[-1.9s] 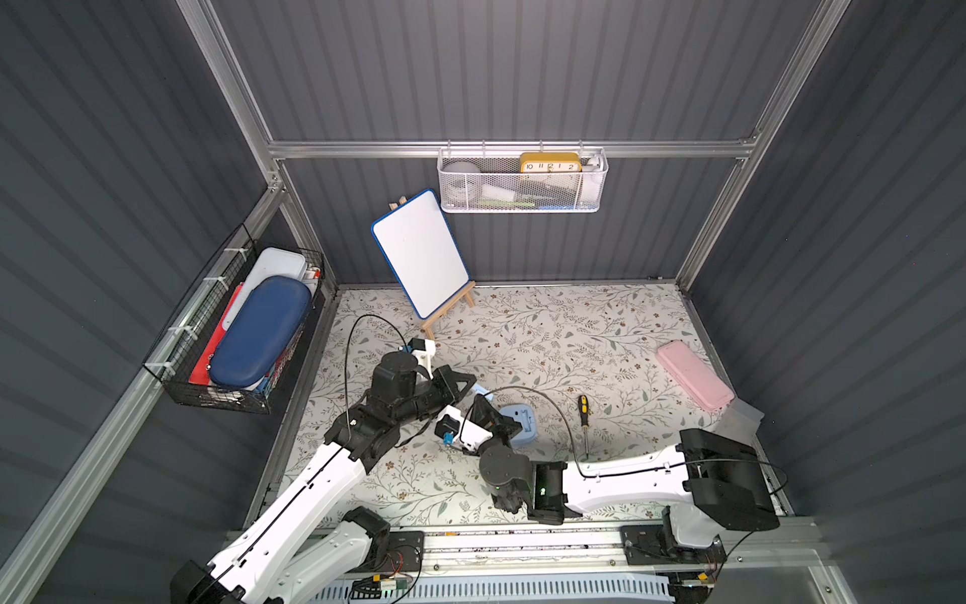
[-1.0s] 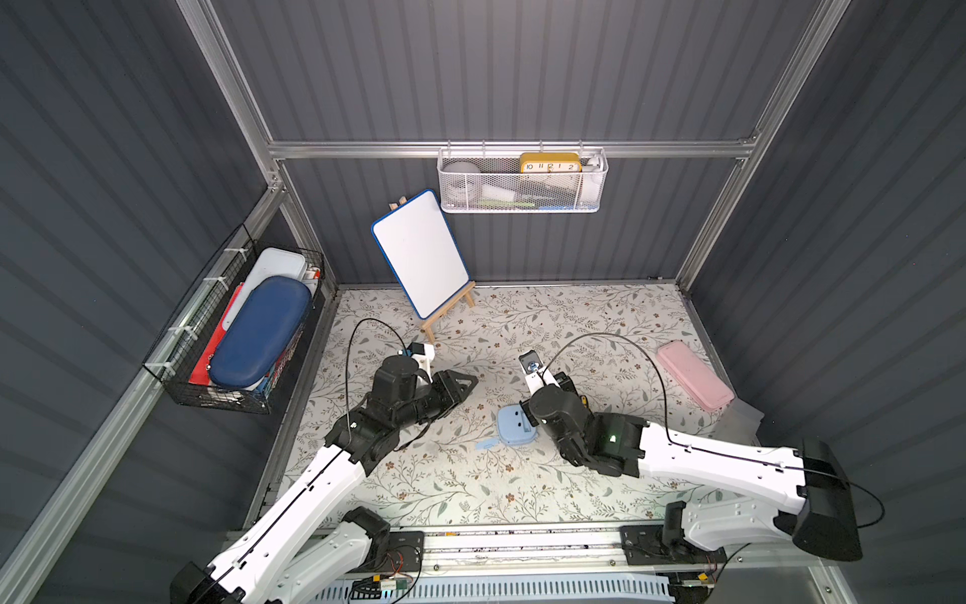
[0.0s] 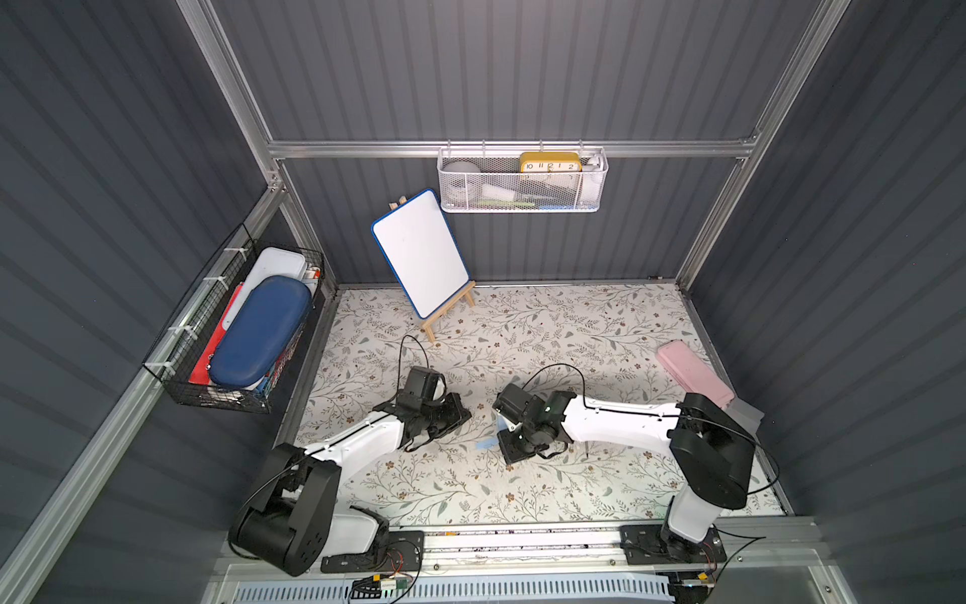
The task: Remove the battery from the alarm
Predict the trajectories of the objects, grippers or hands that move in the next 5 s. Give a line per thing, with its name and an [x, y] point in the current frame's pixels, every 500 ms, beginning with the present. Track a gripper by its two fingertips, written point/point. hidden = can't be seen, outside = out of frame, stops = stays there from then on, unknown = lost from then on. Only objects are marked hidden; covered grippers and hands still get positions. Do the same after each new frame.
robot's left gripper: [467, 413]/[468, 412] [471, 416]/[472, 416] [475, 431]/[475, 431] [473, 435]/[474, 435] [481, 442]/[482, 442] [471, 456]/[472, 456] [468, 447]/[469, 446] stops
robot's right gripper: [506, 454]/[508, 454] [512, 446]/[513, 445] [503, 436]/[504, 435] [499, 452]/[500, 451] [492, 446]/[494, 446] [500, 437]/[503, 436] [492, 436]/[501, 434] [487, 435]/[496, 433] [489, 440]/[497, 438] stops

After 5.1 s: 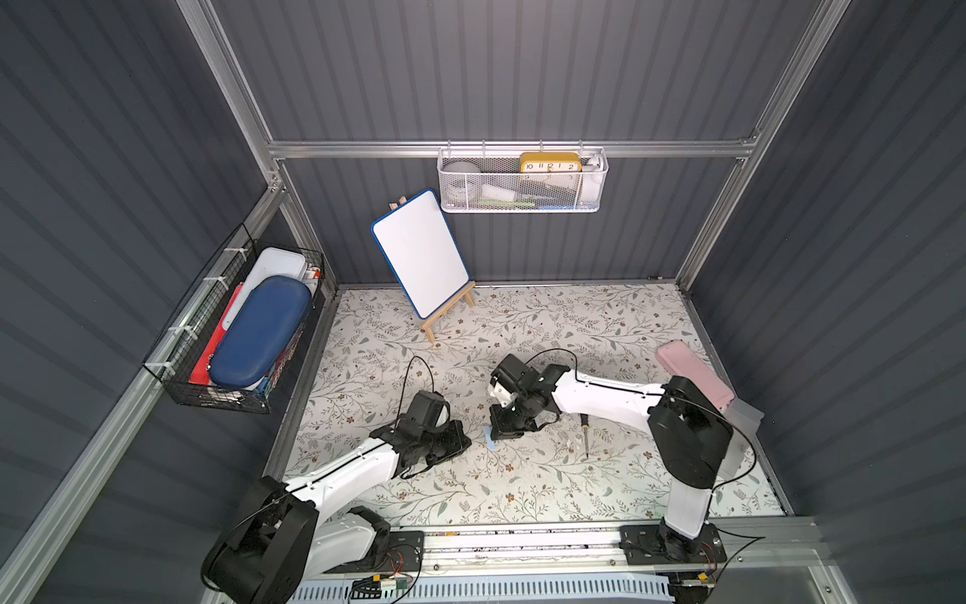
light blue battery cover: [489, 438] [484, 417] [482, 399] [480, 385] hidden hidden hidden hidden hidden hidden hidden
robot's left gripper: [467, 439]/[468, 439] [463, 412]/[470, 410] [450, 404]/[461, 401] [447, 392]/[464, 390] [469, 388]/[483, 387] [492, 399]/[501, 400] [496, 401]/[503, 401] [497, 399]/[500, 399] [497, 397]/[497, 397] [488, 390]/[489, 390] [485, 380]/[486, 379]
robot's right gripper: [492, 439]/[494, 439] [479, 422]/[479, 423] [475, 402]/[475, 403] [488, 386]/[489, 387] [518, 418]/[520, 418] [515, 412]/[517, 411] [507, 405]/[509, 405] [501, 409]/[503, 409] [500, 408]/[502, 408] [491, 411]/[508, 403] [486, 410]/[501, 398]

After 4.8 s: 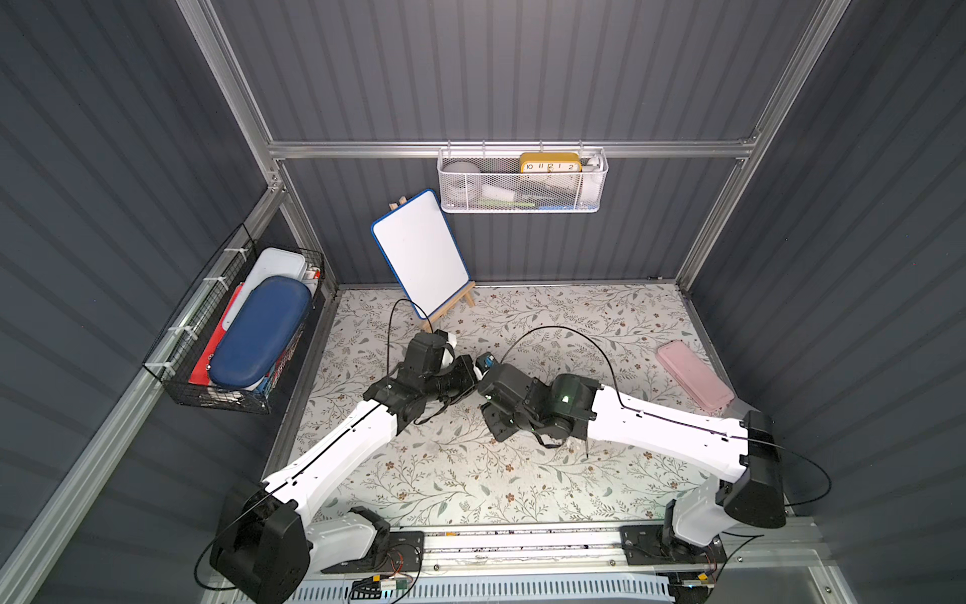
robot's right gripper: [484, 416]/[500, 406] [496, 396]/[510, 384] [500, 385]/[513, 375] [488, 400]/[498, 390] [484, 409]/[493, 397] [483, 404]/[491, 393] [480, 402]/[488, 391] [498, 395]/[511, 383] [489, 403]/[500, 391] [483, 409]/[493, 396] [488, 398]/[490, 395]

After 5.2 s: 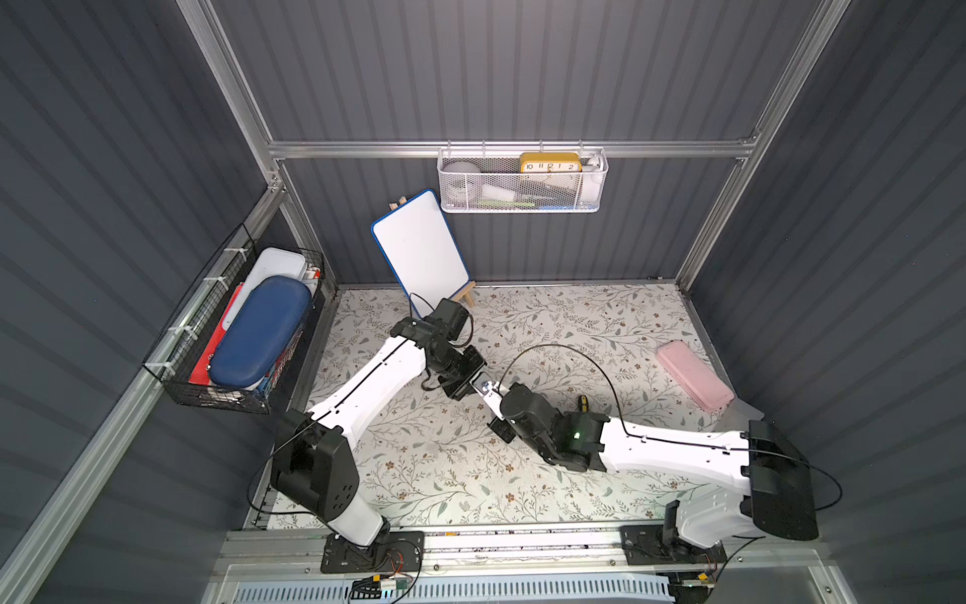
light blue battery cover: hidden hidden hidden hidden hidden [536, 370] [532, 419] [537, 455] [539, 466] stops
robot's right gripper: [489, 395]/[490, 394] [489, 393]/[490, 392] [491, 390]/[492, 388] [489, 385]/[490, 384] [491, 386]/[492, 385] [529, 375]/[530, 374] [538, 419]/[539, 419] [542, 453]/[543, 453] [542, 461]/[543, 462] [541, 457]/[552, 462] [552, 462]/[553, 462]

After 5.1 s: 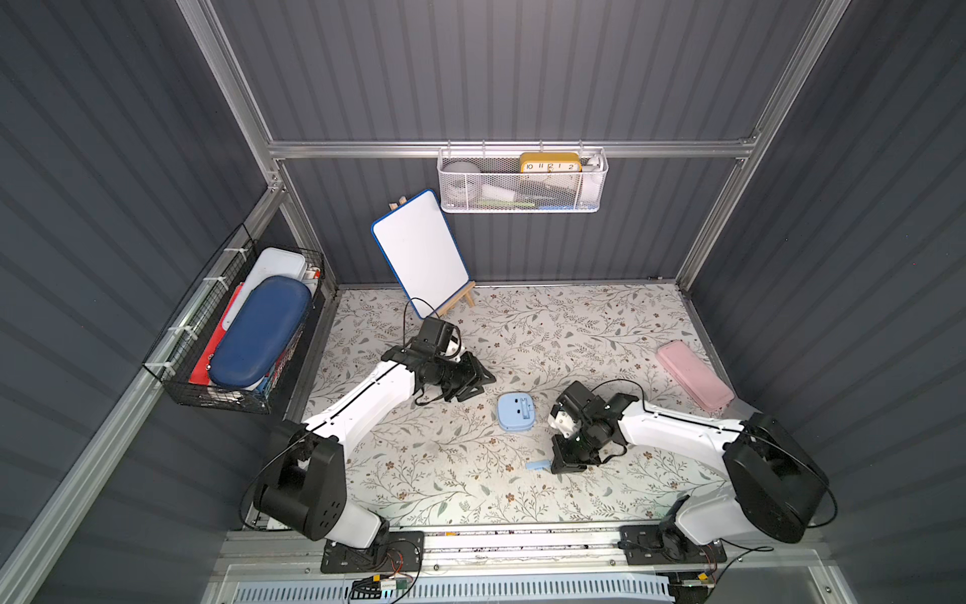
robot's left gripper: [483, 386]/[493, 378] [479, 385]/[490, 376] [477, 386]/[487, 377] [475, 386]/[485, 378] [475, 386]/[485, 378] [475, 386]/[485, 378] [475, 386]/[485, 378] [474, 388]/[485, 380] [472, 381]/[483, 374] [466, 372]/[476, 367] [466, 389]/[474, 385]
robot's right gripper: [553, 471]/[555, 471] [548, 466]/[549, 466] [536, 447]/[537, 448] [535, 455]/[547, 454] [535, 461]/[544, 461] [535, 463]/[542, 463] [534, 463]/[537, 463] [540, 462]/[541, 462] [541, 450]/[542, 450] [545, 435]/[547, 435] [541, 410]/[542, 410]

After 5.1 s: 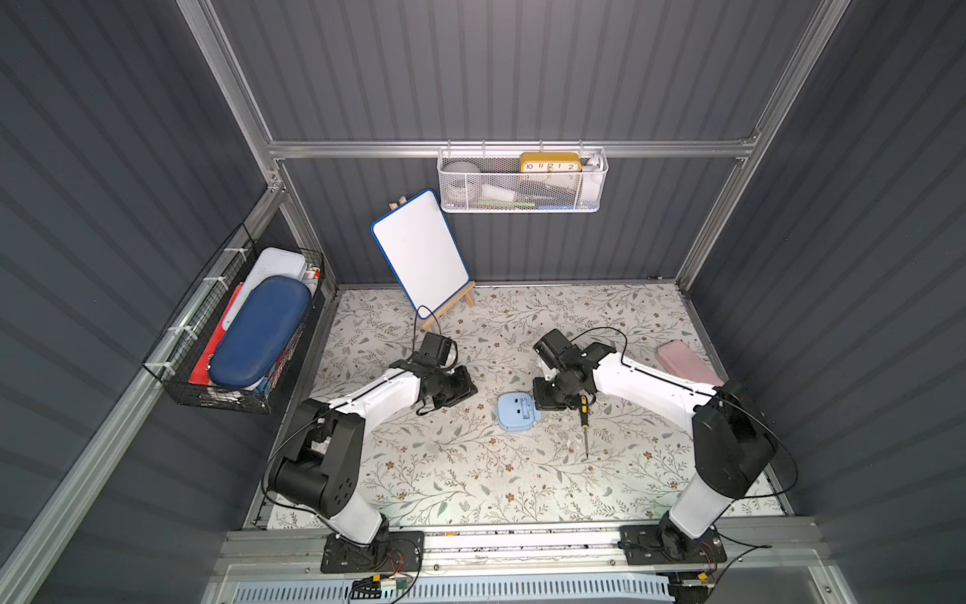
robot's left gripper: [467, 391]/[475, 387] [484, 400]/[491, 398] [492, 395]/[499, 393] [497, 392]/[503, 390] [497, 392]/[503, 390] [497, 392]/[503, 390] [498, 393]/[505, 391] [488, 396]/[495, 394] stops

